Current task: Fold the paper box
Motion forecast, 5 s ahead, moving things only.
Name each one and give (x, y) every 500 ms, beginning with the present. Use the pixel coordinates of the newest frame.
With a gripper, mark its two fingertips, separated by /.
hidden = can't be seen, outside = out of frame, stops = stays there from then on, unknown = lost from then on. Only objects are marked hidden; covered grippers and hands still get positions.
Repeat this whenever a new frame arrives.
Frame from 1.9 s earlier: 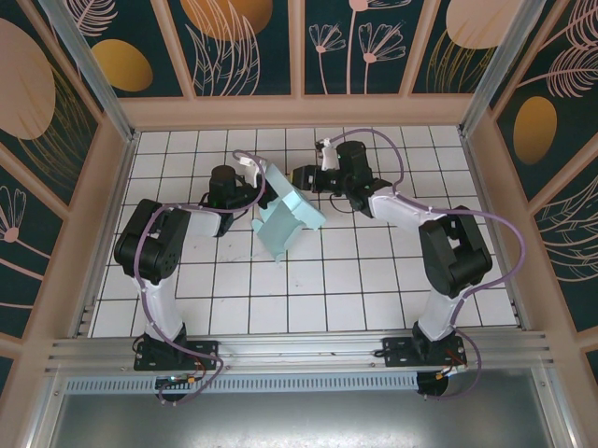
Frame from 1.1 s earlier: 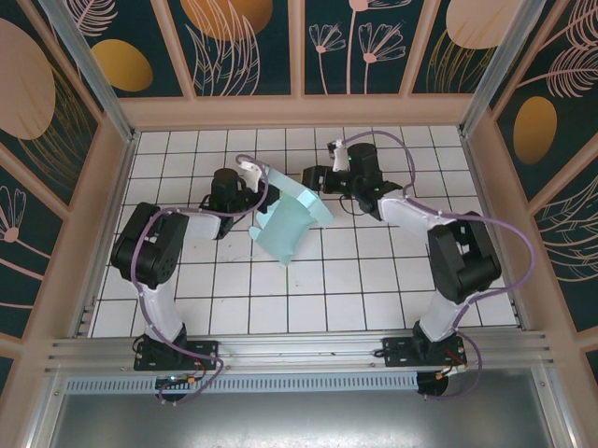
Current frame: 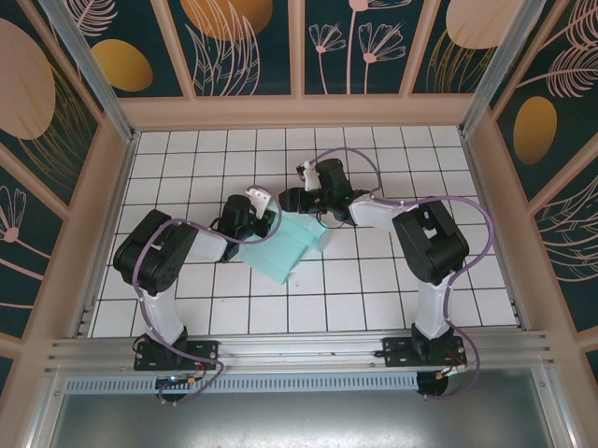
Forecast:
light blue paper box: (282, 241) (283, 238) (291, 217) (295, 188) (294, 189) (294, 191) (294, 191) (286, 191) (274, 196) (272, 199) (272, 201)
robot's left gripper: (269, 209)/(272, 211) (271, 210)/(272, 210) (272, 196)/(272, 196) (283, 170)/(284, 169) (286, 169)/(286, 169) (285, 169)/(285, 169) (282, 170)/(283, 170) (266, 175)/(267, 174) (248, 177)/(249, 177) (245, 181)/(246, 181) (245, 182)/(246, 182)
robot's right gripper: (278, 202)/(288, 202) (279, 202)/(290, 202) (331, 165)/(345, 166) (344, 182)/(353, 186) (324, 172)/(329, 175) (315, 173)/(317, 174) (317, 176)/(317, 176) (321, 169)/(337, 171) (272, 150)/(292, 147) (265, 160)/(281, 160) (271, 161)/(287, 162)

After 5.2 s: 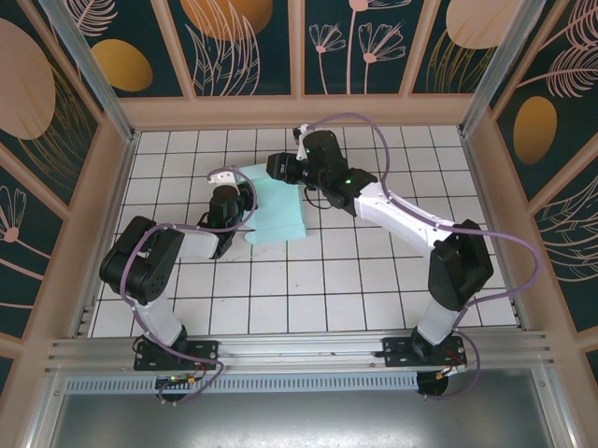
light blue paper box: (272, 201) (275, 197) (277, 194) (279, 189) (281, 183) (283, 177) (286, 172) (296, 163) (288, 165) (290, 176) (288, 181)
robot's left gripper: (245, 182)/(246, 182) (244, 182)/(245, 182) (250, 177)/(251, 177) (258, 169)/(259, 169) (257, 170)/(257, 169) (260, 167)/(260, 166) (264, 165)/(265, 164) (278, 165)/(279, 165) (271, 155)/(272, 155) (271, 163)/(272, 163) (270, 166)/(271, 166)
robot's right gripper: (270, 163)/(284, 164) (263, 164)/(276, 164) (317, 153)/(332, 151) (312, 171)/(323, 165) (300, 184)/(308, 178) (303, 199)/(327, 183) (325, 192)/(351, 182) (335, 175)/(362, 167) (322, 199)/(346, 182) (321, 148)/(339, 137) (296, 160)/(307, 151)

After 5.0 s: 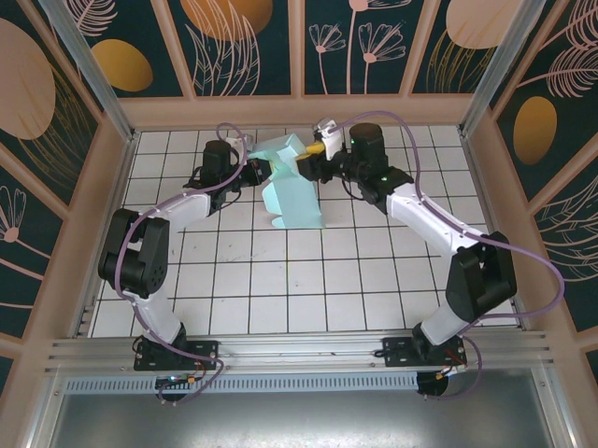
light blue paper box: (288, 181) (286, 182) (285, 183) (284, 183) (284, 182) (284, 184) (288, 180) (287, 181) (286, 184) (284, 187) (277, 197)
robot's left gripper: (271, 166)/(271, 166) (267, 167)/(268, 167) (265, 171)/(266, 171) (261, 172)/(262, 172) (263, 173)/(264, 173) (265, 175)/(266, 175) (267, 168)/(268, 168) (268, 166)/(268, 166) (267, 167)/(267, 167) (265, 171)/(266, 171) (254, 170)/(255, 171)
robot's right gripper: (296, 160)/(307, 151) (293, 156)/(304, 148) (297, 149)/(301, 147) (294, 148)/(295, 147) (297, 145)/(299, 144) (283, 161)/(302, 148) (292, 167)/(322, 144) (301, 153)/(328, 135) (297, 149)/(307, 142) (290, 158)/(319, 139) (322, 150)/(353, 137)

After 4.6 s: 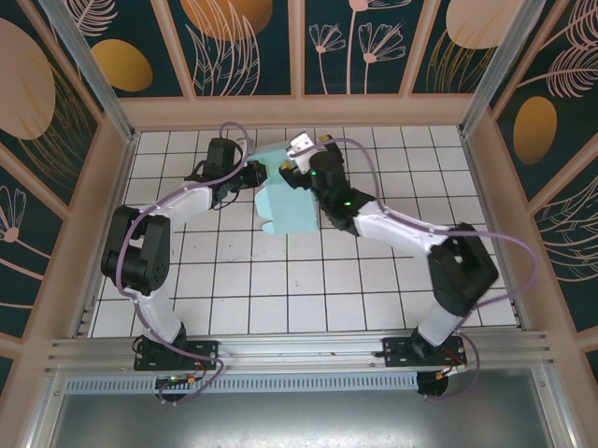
light blue paper box: (284, 188) (275, 199) (267, 211) (258, 223) (249, 227) (243, 220) (255, 207) (257, 202) (261, 199) stops
robot's left gripper: (263, 172)/(264, 172) (249, 178)/(250, 178) (233, 182)/(256, 187) (209, 172)/(241, 171) (227, 189)/(251, 186) (241, 186)/(258, 185) (268, 184)/(286, 187) (237, 163)/(269, 165) (205, 191)/(236, 183) (226, 232)/(247, 220) (238, 235)/(249, 228)
robot's right gripper: (290, 160)/(321, 140) (321, 154)/(351, 143) (315, 166)/(343, 156) (275, 178)/(297, 164) (289, 186)/(309, 184) (287, 189)/(307, 187) (309, 186)/(330, 184) (309, 180)/(330, 168) (280, 188)/(300, 174) (281, 222)/(301, 212) (279, 216)/(300, 209)

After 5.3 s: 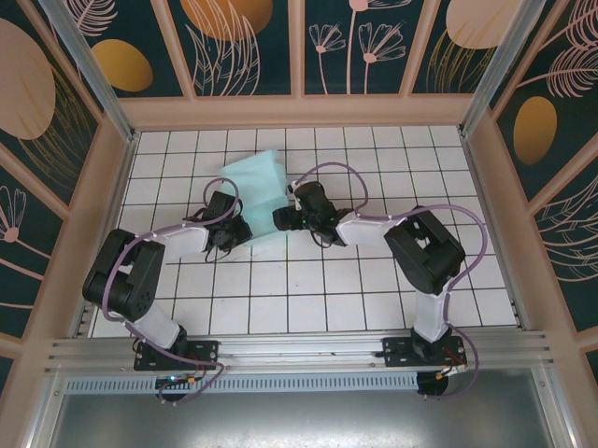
light blue paper box: (257, 197) (253, 190) (255, 185) (258, 180) (255, 179) (257, 181) (260, 179) (266, 188) (269, 194) stops
robot's left gripper: (243, 236)/(246, 234) (242, 230)/(243, 229) (248, 194)/(249, 194) (259, 189)/(260, 189) (261, 185)/(261, 185) (259, 185)/(260, 185) (257, 189)/(258, 189) (247, 227)/(248, 227) (235, 221)/(248, 219) (237, 216)/(246, 215) (233, 202)/(248, 201)
robot's right gripper: (279, 214)/(301, 208) (285, 204)/(307, 200) (314, 182)/(332, 185) (297, 190)/(310, 188) (277, 198)/(288, 192) (291, 188)/(303, 182) (305, 181)/(319, 180) (318, 184)/(334, 188) stops

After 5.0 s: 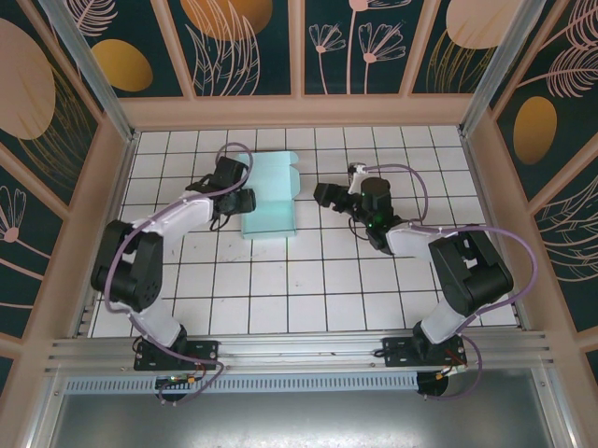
light blue paper box: (267, 194) (267, 194) (267, 195) (266, 196) (268, 196) (272, 196) (277, 194) stops
robot's left gripper: (233, 203)/(248, 202) (204, 181)/(228, 176) (203, 188)/(226, 182) (208, 190)/(231, 184) (210, 189)/(233, 184) (213, 179)/(234, 176) (229, 174)/(242, 176) (233, 184)/(244, 186) (235, 183)/(250, 185) (233, 178)/(247, 179) (243, 190)/(250, 191)
robot's right gripper: (317, 185)/(336, 187) (297, 161)/(317, 157) (294, 162)/(308, 158) (291, 171)/(299, 168) (293, 171)/(293, 171) (296, 171)/(296, 171) (298, 165)/(298, 165) stops

